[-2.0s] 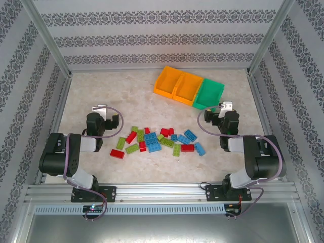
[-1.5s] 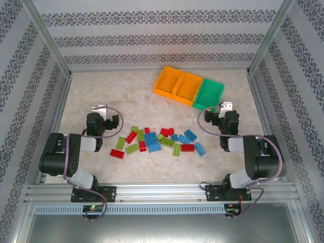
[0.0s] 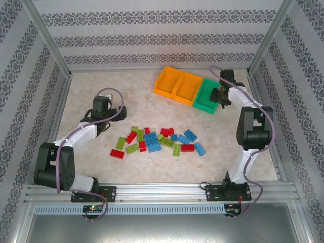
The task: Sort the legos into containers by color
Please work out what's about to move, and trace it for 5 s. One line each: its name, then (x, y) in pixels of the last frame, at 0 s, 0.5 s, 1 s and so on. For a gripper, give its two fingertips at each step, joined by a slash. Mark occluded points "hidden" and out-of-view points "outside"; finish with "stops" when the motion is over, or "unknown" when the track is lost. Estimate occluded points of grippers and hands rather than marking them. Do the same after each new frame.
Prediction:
orange bin: (168, 82) (154, 91) (141, 101) stops
orange bin: (188, 89) (175, 94) (164, 100) stops
green bin: (208, 96) (197, 97) (186, 100) stops
blue lego brick: (190, 135) (190, 135) (190, 135) (190, 135) (190, 135) (191, 136) (191, 130) (190, 121) (189, 112) (187, 103) (182, 102)
robot's left gripper: (106, 111)/(123, 110) (103, 115)/(120, 113) (103, 116)/(120, 114) (104, 119)/(121, 117) (106, 120)/(123, 118) (106, 122)/(122, 119) (107, 122)/(123, 120) (107, 123)/(123, 120) (109, 123)/(125, 121) (113, 124)/(129, 123) (122, 126)/(138, 126)
robot's right gripper: (214, 99)/(221, 101) (206, 100)/(208, 100) (193, 101)/(201, 100) (187, 118)/(198, 115) (183, 134)/(192, 131) (185, 135)/(193, 132) (190, 132)/(198, 131) (191, 135)/(197, 134) (188, 111)/(193, 111) (185, 99)/(191, 100) (181, 97)/(191, 99)

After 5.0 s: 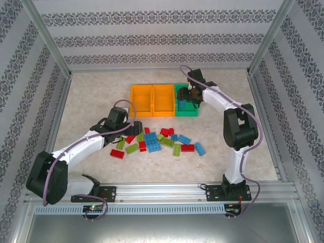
red lego brick: (131, 137) hidden hidden hidden hidden (131, 137) (131, 138) (130, 138) (130, 138) hidden (140, 101)
robot's left gripper: (123, 126)/(139, 126) (123, 136)/(135, 137) (124, 138)/(134, 140) (128, 137)/(134, 138) (127, 135)/(131, 136) (126, 134)/(132, 135) (125, 136)/(131, 136) (125, 137)/(132, 137) (126, 134)/(130, 135) (129, 107)/(133, 108) (137, 99)/(141, 99)
robot's right gripper: (181, 97)/(191, 99) (182, 99)/(193, 101) (184, 101)/(196, 103) (187, 102)/(199, 105) (188, 105)/(200, 108) (190, 106)/(201, 109) (191, 108)/(203, 111) (192, 107)/(203, 110) (192, 107)/(204, 111) (190, 123)/(202, 125) (193, 143)/(206, 146)

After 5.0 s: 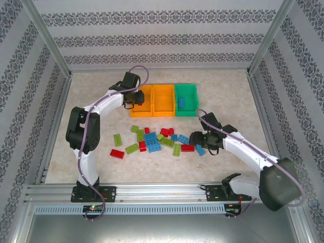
blue lego brick: (199, 149) (199, 149) (201, 149) hidden (187, 100) (188, 102) (190, 105) stops
robot's left gripper: (137, 99)/(141, 99) (138, 99)/(146, 99) (136, 100)/(148, 99) (129, 105)/(144, 104) (109, 125)/(127, 122) (108, 143)/(123, 138) (111, 145)/(123, 141) (116, 140)/(121, 139) (135, 111)/(139, 110) (158, 95)/(162, 94) (159, 98)/(168, 97)
robot's right gripper: (193, 142)/(205, 145) (196, 151)/(208, 154) (198, 150)/(205, 152) (200, 135)/(203, 136) (187, 101)/(190, 102) (184, 102)/(189, 103) (181, 102)/(190, 103) (185, 105)/(195, 107) (190, 131)/(200, 133) (191, 139)/(202, 143) (181, 147)/(196, 150)

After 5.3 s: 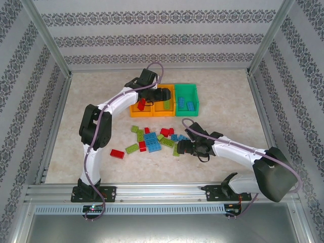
robot's left gripper: (158, 98)/(169, 97) (155, 102)/(166, 101) (141, 104)/(155, 102) (109, 124)/(126, 118) (104, 148)/(122, 142) (108, 151)/(126, 147) (110, 155)/(126, 153) (111, 157)/(124, 156) (112, 153)/(124, 152) (112, 150)/(125, 148) (112, 152)/(121, 150)
robot's right gripper: (181, 150)/(196, 152) (183, 147)/(194, 149) (180, 137)/(190, 138) (151, 101)/(159, 103) (140, 96)/(148, 98) (138, 93)/(148, 98) (143, 95)/(153, 100) (152, 93)/(162, 99) (153, 95)/(163, 101) (156, 96)/(166, 101) (159, 95)/(169, 101)

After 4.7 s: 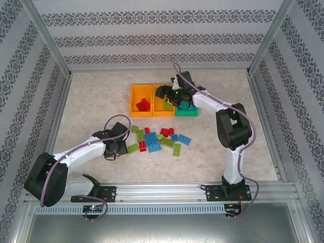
red lego brick: (117, 151) (117, 151) (127, 131) (138, 110) (144, 98) stops
blue lego brick: (184, 139) (184, 139) (184, 139) (184, 139) (185, 139) (187, 140) (189, 140) (190, 140) (191, 140) (189, 118) (187, 101)
robot's left gripper: (111, 152)/(122, 150) (113, 152)/(121, 150) (116, 147)/(122, 145) (136, 101)/(141, 100) (140, 97)/(147, 97) (137, 101)/(149, 101) (135, 110)/(147, 108) (133, 112)/(146, 110) (132, 113)/(145, 111) (130, 115)/(143, 113) (127, 123)/(140, 121)
robot's right gripper: (157, 95)/(166, 101) (161, 96)/(171, 102) (180, 102)/(191, 107) (183, 132)/(195, 135) (181, 139)/(195, 141) (183, 138)/(194, 141) (187, 137)/(199, 140) (182, 138)/(196, 137) (188, 142)/(195, 141) (190, 122)/(195, 123) (184, 100)/(189, 102)

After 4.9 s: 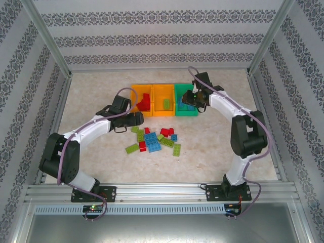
blue lego brick: (181, 102) (181, 102) (181, 102) (181, 102) (181, 102) (181, 102) (181, 102) (181, 102) (180, 102) (177, 103) (175, 103)
blue lego brick: (187, 101) (185, 103) (185, 102) (185, 102) (185, 102) (185, 102) (185, 102) (185, 102) (184, 102) (182, 102) (180, 102)
small lime green lego: (135, 129) (135, 129) hidden hidden hidden hidden hidden hidden hidden hidden (155, 107)
robot's left gripper: (127, 121)/(141, 119) (127, 126)/(140, 124) (129, 131)/(139, 129) (128, 131)/(136, 129) (126, 131)/(133, 130) (128, 130)/(133, 129) (134, 131)/(138, 130) (152, 107)/(156, 107) (161, 101)/(167, 101) (155, 104)/(169, 103) (151, 105)/(167, 104)
robot's right gripper: (185, 101)/(189, 103) (181, 98)/(189, 101) (183, 96)/(192, 100) (183, 98)/(192, 102) (183, 100)/(193, 103) (183, 101)/(193, 105) (185, 104)/(195, 108) (187, 116)/(198, 119) (176, 127)/(188, 128) (170, 133)/(181, 132) (173, 130)/(182, 131)

